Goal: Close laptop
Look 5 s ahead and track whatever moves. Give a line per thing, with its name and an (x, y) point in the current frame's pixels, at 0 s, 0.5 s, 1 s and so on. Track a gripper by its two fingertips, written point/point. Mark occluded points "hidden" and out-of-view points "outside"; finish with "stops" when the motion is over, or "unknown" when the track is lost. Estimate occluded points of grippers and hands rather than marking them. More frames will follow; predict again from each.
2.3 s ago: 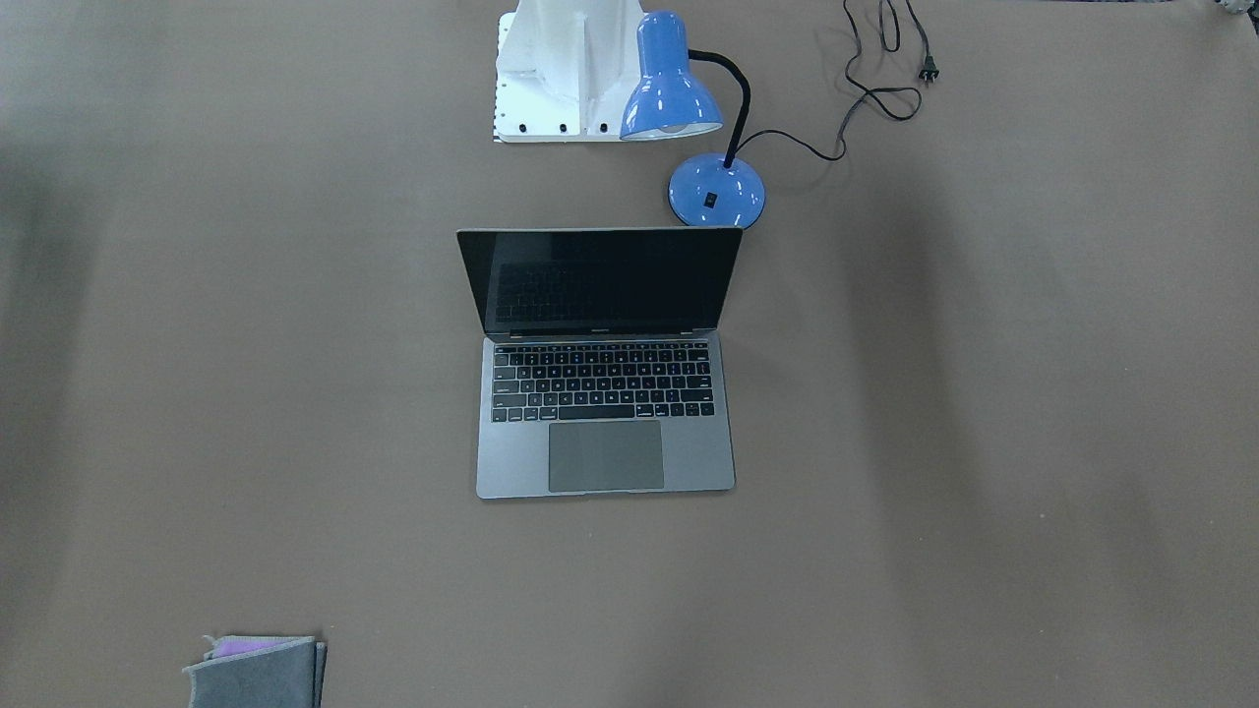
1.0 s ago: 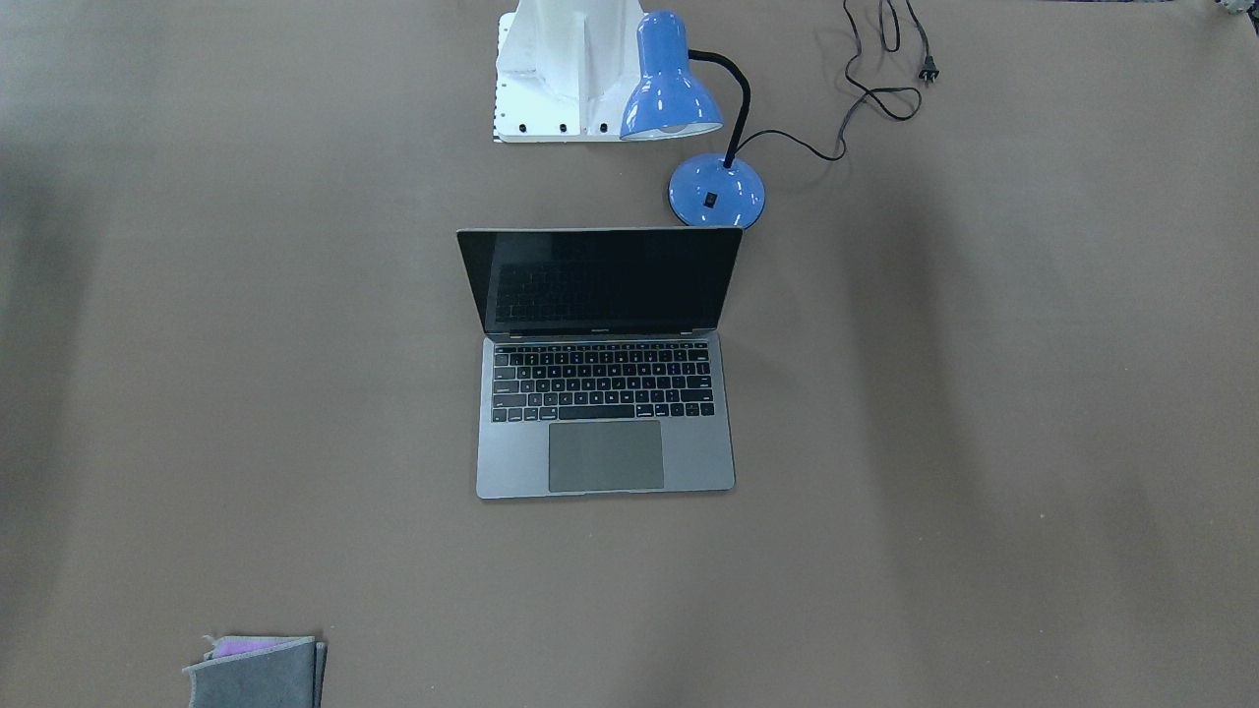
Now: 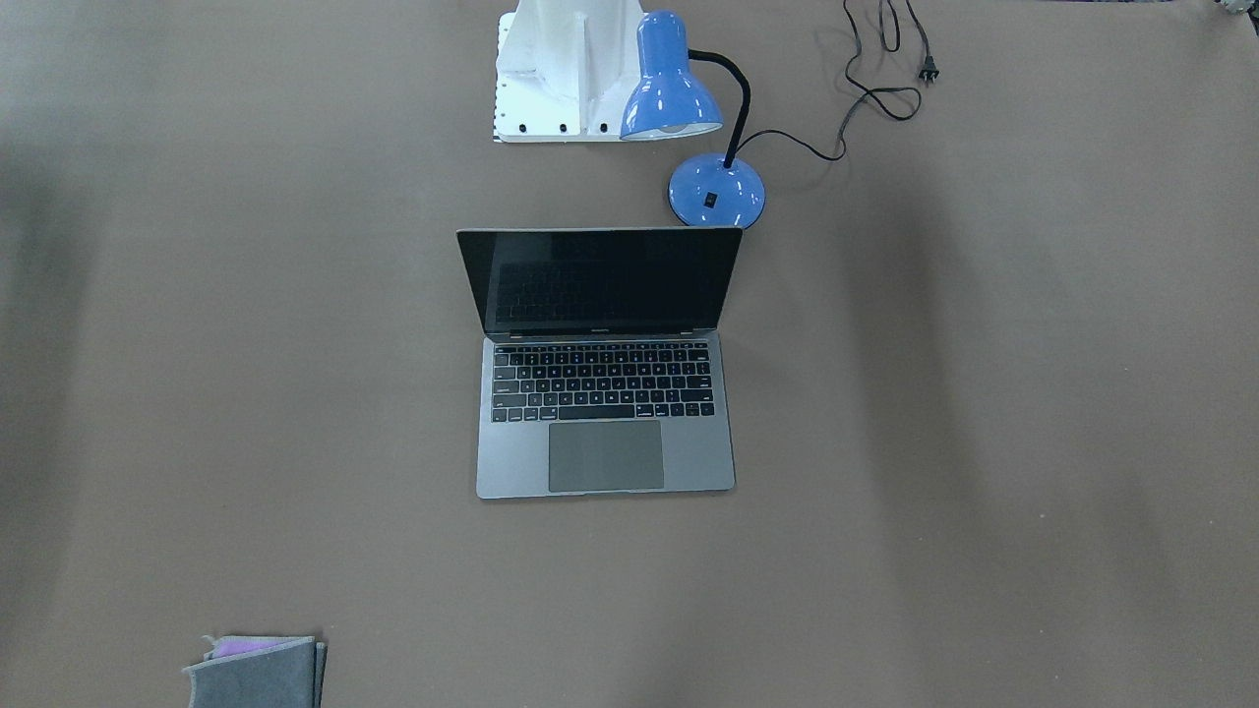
robot's left gripper: outside outside outside outside outside outside outside (1151, 326)/(1087, 325) (1004, 302)/(952, 300) (872, 262)/(869, 262) (798, 226)/(798, 226)
robot's right gripper: outside outside outside outside outside outside outside (134, 344)/(46, 357) (326, 273)/(276, 282) (401, 206)/(399, 207) (447, 179)/(447, 179)

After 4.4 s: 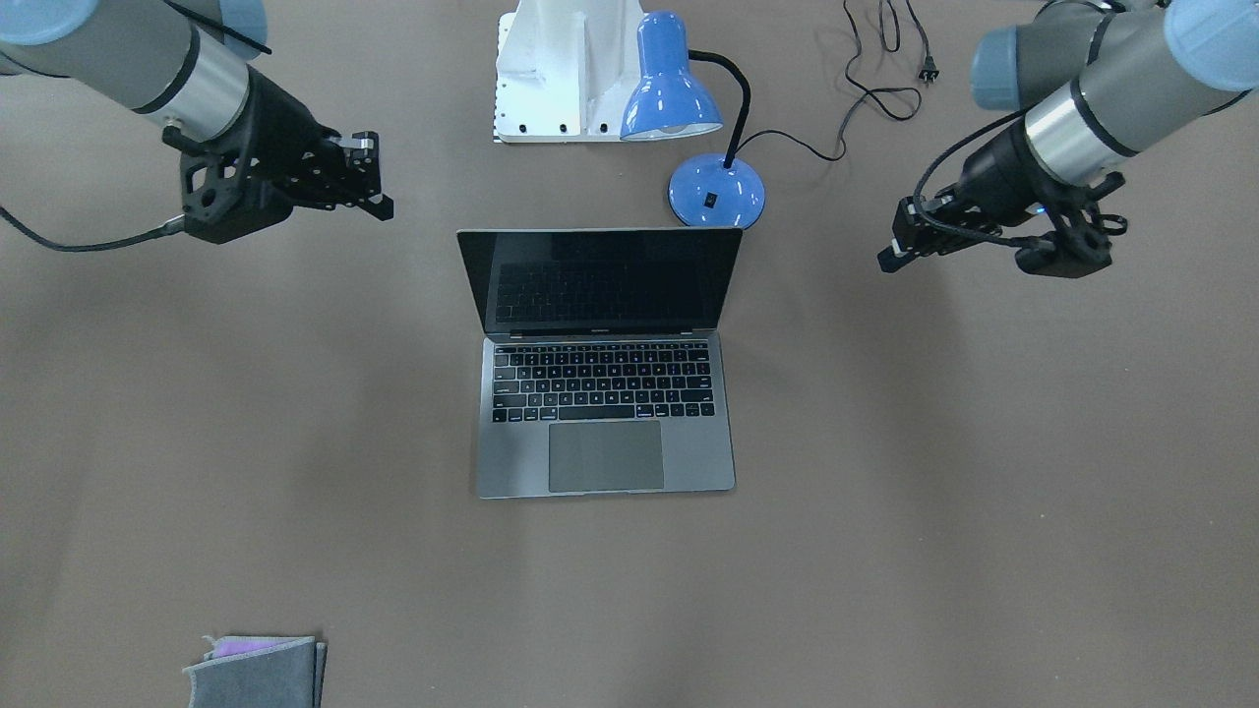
silver laptop: (602, 364) (602, 364) (602, 364) (602, 364) (602, 369) (602, 382) (604, 406) stops
robot's left gripper: (888, 268)/(881, 267) (806, 230)/(806, 230) (753, 210)/(753, 210) (700, 211)/(700, 211) (673, 225)/(673, 225) (670, 266)/(670, 266) (678, 321)/(678, 321) (682, 384)/(682, 384) (690, 433)/(690, 433) (691, 442)/(691, 442) (678, 443)/(678, 443)
robot's right gripper: (390, 214)/(386, 216) (440, 180)/(440, 180) (486, 182)/(486, 182) (503, 205)/(503, 205) (511, 244)/(511, 244) (516, 276)/(516, 276) (536, 318)/(536, 318) (553, 388)/(553, 388) (554, 443)/(554, 443) (549, 453)/(549, 453) (549, 472)/(546, 472)

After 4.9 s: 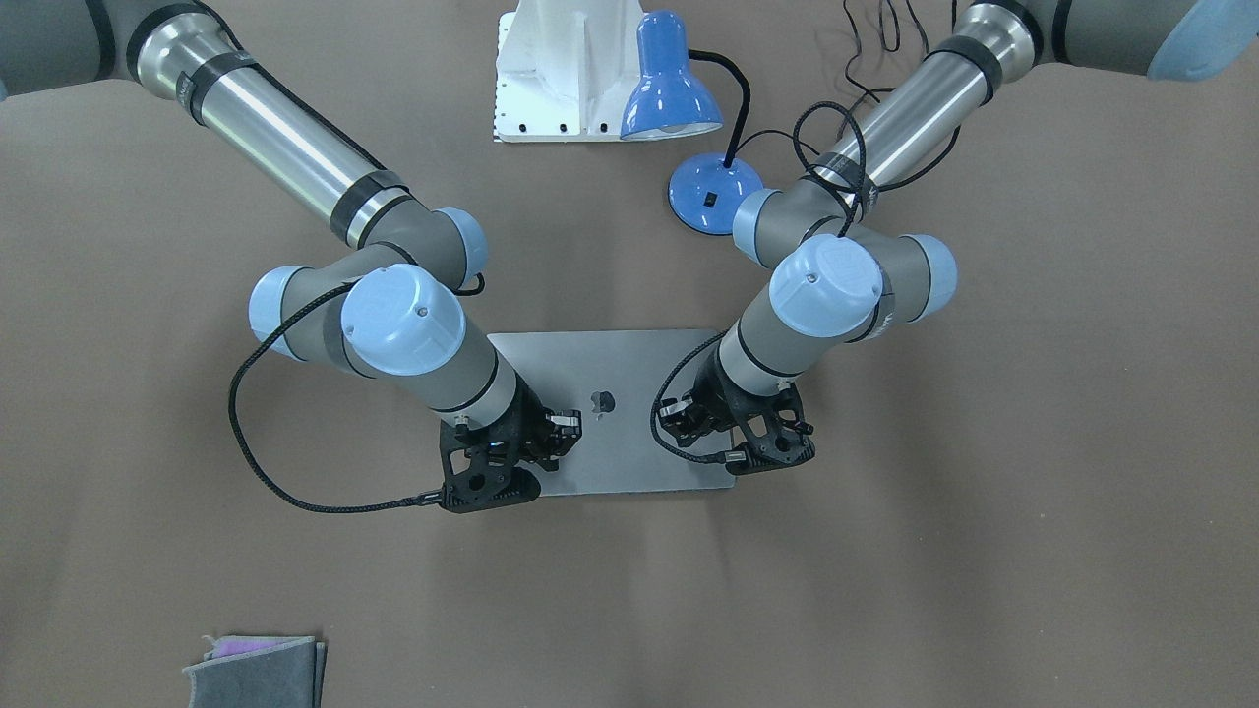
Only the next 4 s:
robot's left gripper: (680, 442)/(680, 442) (687, 443)/(687, 443) (846, 453)/(806, 461) (1092, 419)/(1028, 425) (1225, 355)/(1160, 360) outside/(1241, 318) outside outside outside
robot's right gripper: (553, 465)/(552, 465) (512, 469)/(474, 474) (317, 499)/(235, 505) (22, 521)/outside outside outside outside stops

